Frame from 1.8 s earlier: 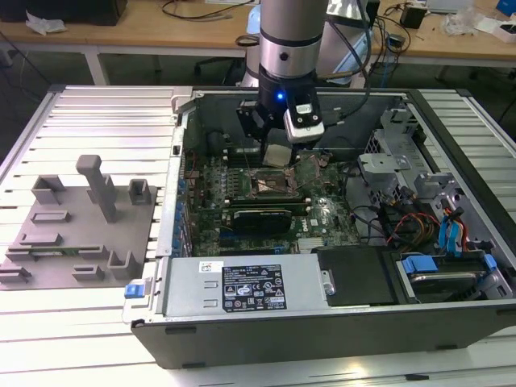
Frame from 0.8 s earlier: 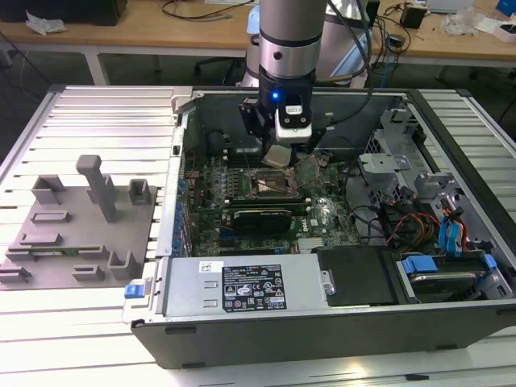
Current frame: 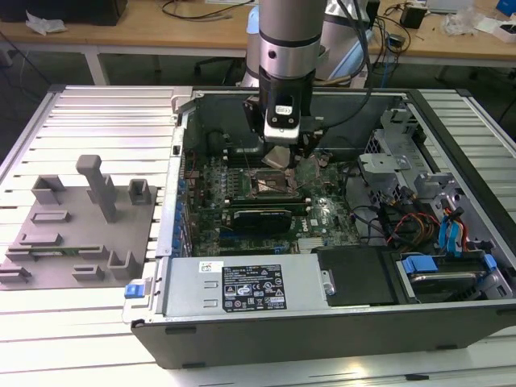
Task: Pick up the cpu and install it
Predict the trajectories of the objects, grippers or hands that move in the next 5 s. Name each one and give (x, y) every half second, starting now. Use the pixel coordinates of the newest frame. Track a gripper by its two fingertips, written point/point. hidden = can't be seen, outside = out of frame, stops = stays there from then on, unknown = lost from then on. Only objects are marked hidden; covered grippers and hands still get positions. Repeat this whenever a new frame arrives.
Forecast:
square silver CPU: (277, 158) (277, 159) (277, 160) (277, 160) (277, 161) (277, 162) (277, 163) (277, 164) (276, 167) stops
gripper: (291, 167)/(270, 155) (291, 168)/(271, 156) (290, 170)/(273, 156) (290, 172)/(275, 157) (289, 174)/(276, 157) (287, 175)/(277, 158) (286, 177)/(279, 159) (285, 178)/(280, 160) (280, 183)/(276, 165) stops

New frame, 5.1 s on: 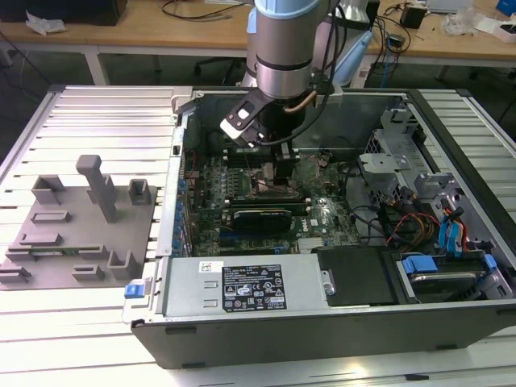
gripper: (278, 183)/(275, 166) (278, 184)/(274, 167) (277, 186)/(274, 169) (275, 188)/(272, 171) (274, 189)/(271, 172) (274, 189)/(271, 172) (273, 190)/(270, 173) stops

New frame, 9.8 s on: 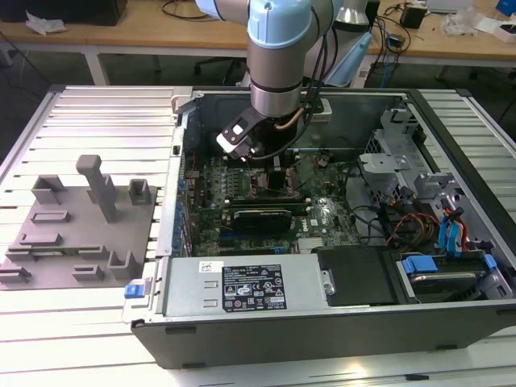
gripper: (273, 193)/(270, 174) (273, 193)/(270, 173) (273, 194)/(270, 172) (273, 193)/(270, 171) (273, 193)/(270, 171) (273, 193)/(270, 170) (273, 191)/(270, 169) (274, 187)/(271, 165) (274, 187)/(271, 166) (273, 183)/(272, 172) (272, 179)/(272, 177)

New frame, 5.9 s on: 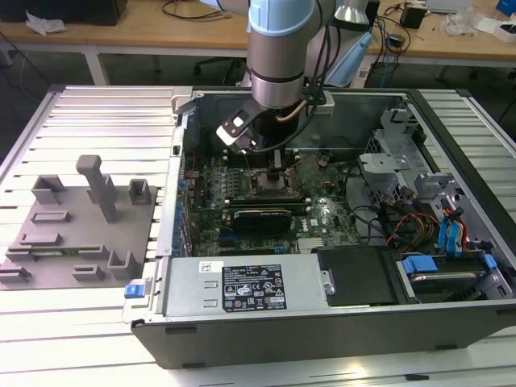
gripper: (272, 180)/(272, 180) (272, 181)/(272, 181) (272, 182)/(272, 182) (272, 182)/(272, 182) (272, 181)/(272, 181) (272, 179)/(272, 178) (274, 171)/(274, 171) (275, 166)/(275, 166) stops

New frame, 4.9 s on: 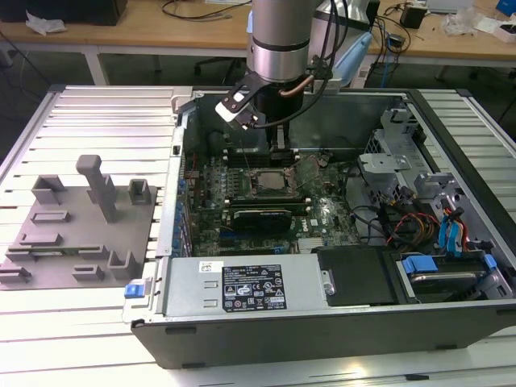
gripper: (275, 166)/(275, 166) (284, 166)/(284, 166) (289, 166)/(289, 165) (290, 160)/(290, 160) (296, 160)/(296, 159) (305, 160)/(305, 159) (322, 160)/(322, 159) (330, 161)/(330, 161) (326, 170)/(326, 170) stops

